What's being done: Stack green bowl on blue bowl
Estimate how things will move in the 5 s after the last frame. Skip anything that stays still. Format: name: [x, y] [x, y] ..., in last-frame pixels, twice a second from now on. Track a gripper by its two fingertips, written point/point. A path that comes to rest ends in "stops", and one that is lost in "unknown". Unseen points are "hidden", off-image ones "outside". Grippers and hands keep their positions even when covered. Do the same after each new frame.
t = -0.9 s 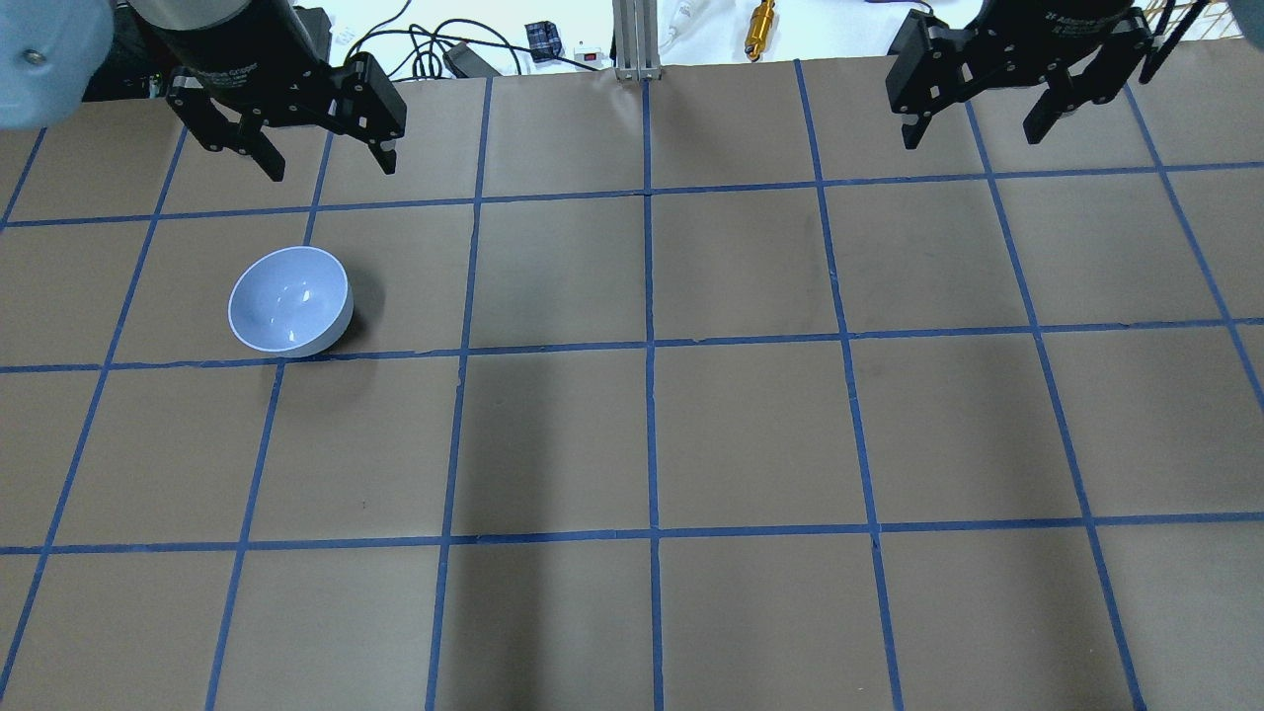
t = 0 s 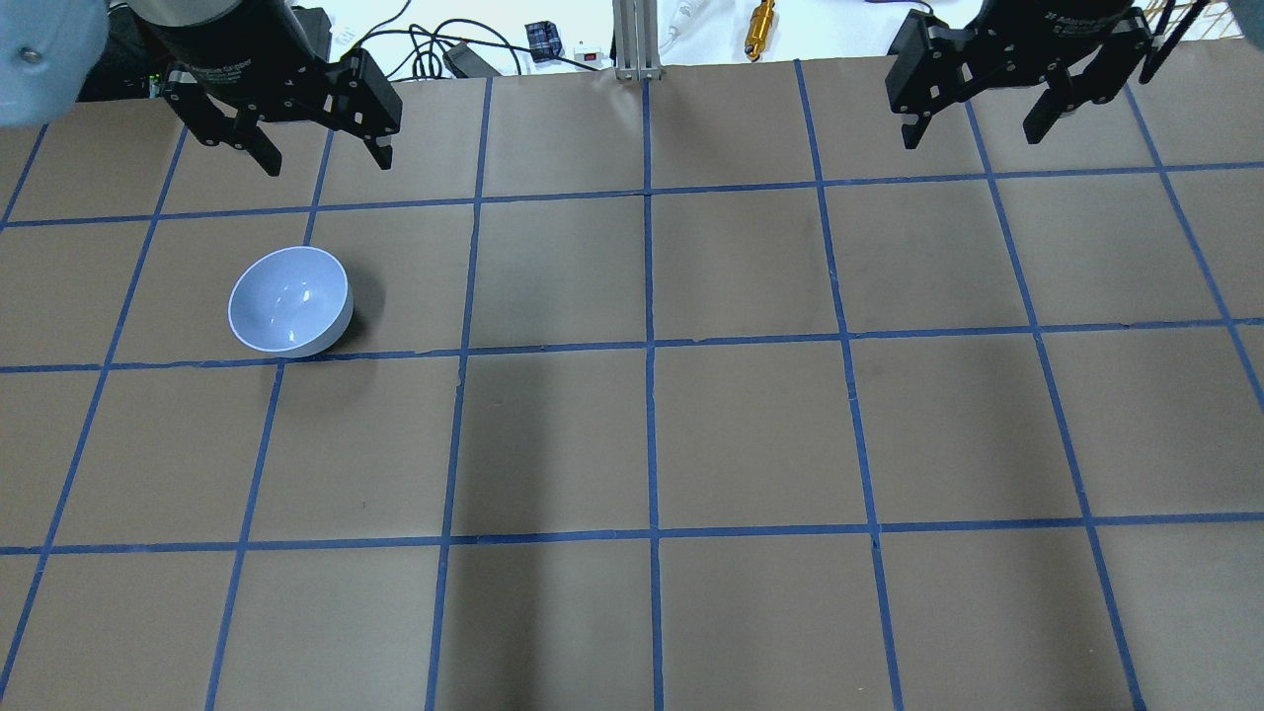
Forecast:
robot's left gripper: [282, 171]/[383, 167] [171, 181]/[263, 199] outside/[19, 280] outside outside outside outside outside outside outside outside

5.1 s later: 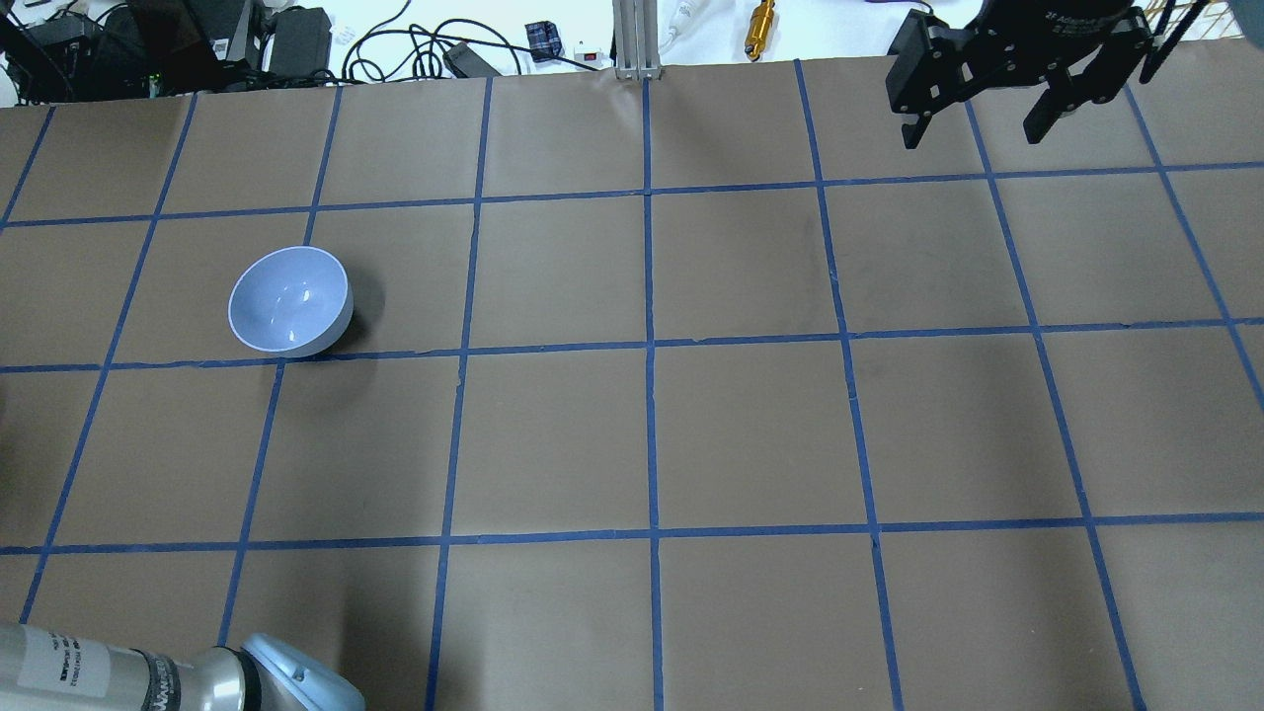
green bowl: hidden hidden hidden [160, 201] [219, 242] [273, 279] [286, 296] stops
robot's left gripper: outside outside outside [175, 258]/[174, 262] [247, 310]/[246, 314] [266, 338]/[265, 342] [256, 296]/[250, 341] [221, 231]/[222, 302] [237, 192]/[265, 259] [282, 210]/[357, 246] [300, 231]/[397, 232]

